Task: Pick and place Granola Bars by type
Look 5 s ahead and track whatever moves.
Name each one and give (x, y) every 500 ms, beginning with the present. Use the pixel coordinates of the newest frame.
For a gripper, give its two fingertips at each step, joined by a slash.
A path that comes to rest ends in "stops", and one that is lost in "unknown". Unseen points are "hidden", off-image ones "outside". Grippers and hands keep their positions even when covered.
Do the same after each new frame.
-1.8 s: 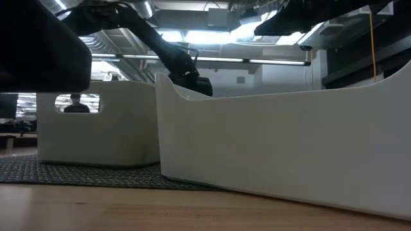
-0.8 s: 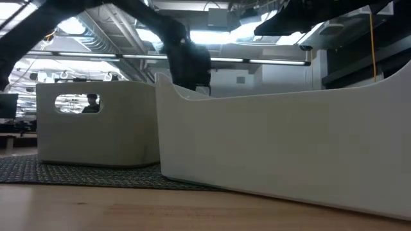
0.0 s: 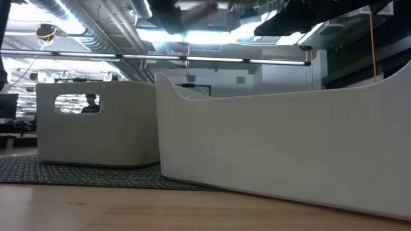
red and silver granola bar: (196, 16) hidden hidden hidden hidden hidden (202, 11) (202, 20) (217, 37) (235, 59) hidden
robot's left gripper: (180, 28)/(180, 27) outside outside outside outside outside (194, 23)/(193, 23) (185, 40)/(184, 39) (201, 56)/(200, 55) (226, 84)/(225, 84) (226, 111)/(225, 111)
robot's right gripper: (256, 30)/(254, 33) (256, 30)/(254, 33) (256, 30)/(254, 33) (256, 30)/(254, 33) (256, 30)/(254, 33) (255, 28)/(253, 30) (254, 25)/(252, 28) (254, 25)/(252, 25) (252, 19)/(251, 20) stops

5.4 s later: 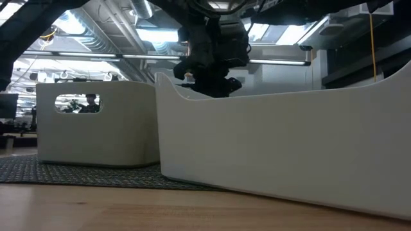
robot's left gripper: (226, 116)/(221, 114) (207, 96)/(199, 94) (171, 97)/(167, 95) (163, 104)/(165, 103) (163, 110)/(166, 109) (151, 127)/(154, 126) (156, 130)/(159, 126) (160, 130)/(163, 128) (152, 144)/(154, 145) (155, 145)/(155, 146) (174, 115)/(174, 115)

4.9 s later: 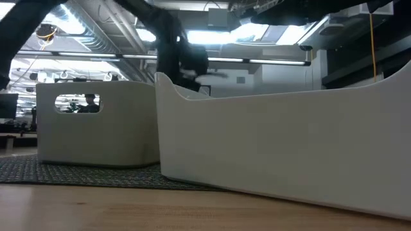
brown granola bar: hidden (175, 49) hidden (125, 6) (112, 78) (118, 83) hidden hidden hidden hidden hidden
robot's left gripper: (168, 126)/(168, 126) (181, 54)/(181, 54) outside (138, 2)/(138, 2) (121, 88)/(121, 88) (132, 94)/(132, 94) (133, 94)/(131, 94) (140, 93)/(135, 94) (148, 88)/(146, 90) (148, 85)/(146, 88) (148, 81)/(146, 84)
robot's right gripper: (253, 20)/(251, 21) (253, 20)/(251, 21) (253, 20)/(251, 21) (253, 20)/(251, 20) (253, 19)/(251, 21) (253, 19)/(251, 21) (253, 19)/(251, 21) (253, 19)/(251, 21) (252, 25)/(250, 25) (247, 58)/(250, 58) (236, 108)/(239, 104)

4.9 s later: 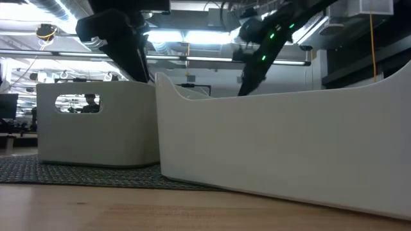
robot's left gripper: (148, 82)/(146, 85) (144, 80)/(141, 82) (142, 74)/(139, 76) (146, 71)/(144, 73) (148, 70)/(145, 73) stops
robot's right gripper: (237, 98)/(240, 95) (241, 127)/(242, 123) (244, 138)/(242, 133) (246, 143)/(244, 140) (252, 139)/(250, 138) (262, 140)/(257, 139) (260, 140)/(255, 138) (258, 139)/(254, 138) (259, 139)/(255, 139) (261, 139)/(258, 139) (264, 147)/(261, 148)

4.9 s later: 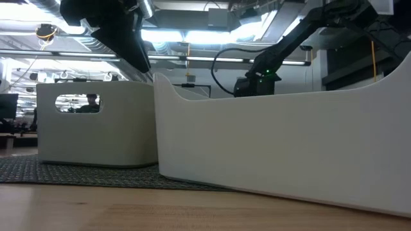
robot's left gripper: (149, 69)/(147, 72) (149, 69)/(148, 72) (149, 69)/(148, 72) (149, 69)/(148, 72) (151, 68)/(149, 71) (140, 89)/(138, 92) (139, 95)/(136, 99) (138, 93)/(136, 96) (141, 88)/(138, 91) stops
robot's right gripper: (265, 147)/(261, 148) (263, 148)/(261, 148) (272, 143)/(270, 144) (272, 142)/(269, 144) (262, 128)/(260, 130) (257, 135)/(255, 138) (255, 136)/(253, 138) (257, 142)/(254, 142) (258, 142)/(256, 142) (260, 141)/(259, 141) (265, 133)/(265, 133)

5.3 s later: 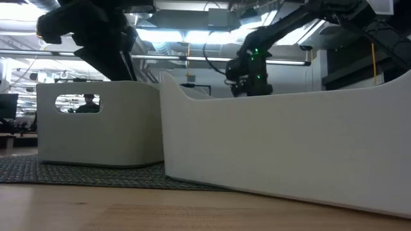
blue granola bar: hidden (222, 97) (213, 74) (203, 34) (206, 27) (206, 19) (205, 12) hidden hidden hidden (130, 66)
robot's left gripper: (138, 90)/(135, 93) (133, 77)/(132, 80) (127, 47)/(124, 48) (131, 46)/(129, 48) (166, 25)/(166, 24) outside outside outside outside outside (145, 63)/(145, 62)
robot's right gripper: (259, 122)/(259, 122) (224, 92)/(224, 92) (218, 74)/(218, 74) (212, 34)/(212, 34) (212, 24)/(212, 24) (210, 1)/(210, 1) outside outside (240, 45)/(238, 46) (246, 44)/(244, 45) (248, 47)/(246, 48)

